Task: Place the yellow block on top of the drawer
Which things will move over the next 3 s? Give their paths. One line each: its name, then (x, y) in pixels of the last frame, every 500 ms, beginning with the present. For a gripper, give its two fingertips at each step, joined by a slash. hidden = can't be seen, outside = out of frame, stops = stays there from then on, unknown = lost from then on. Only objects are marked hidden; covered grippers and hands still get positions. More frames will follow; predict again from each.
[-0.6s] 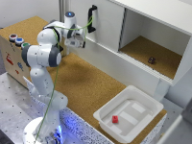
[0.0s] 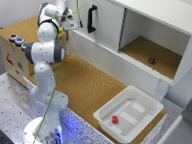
gripper: (63, 28)/(59, 29) (57, 27)/(54, 28) (53, 28)/(50, 30) (53, 27)/(49, 29) (57, 24)/(49, 27) (61, 27)/(51, 26) (63, 31)/(53, 28)

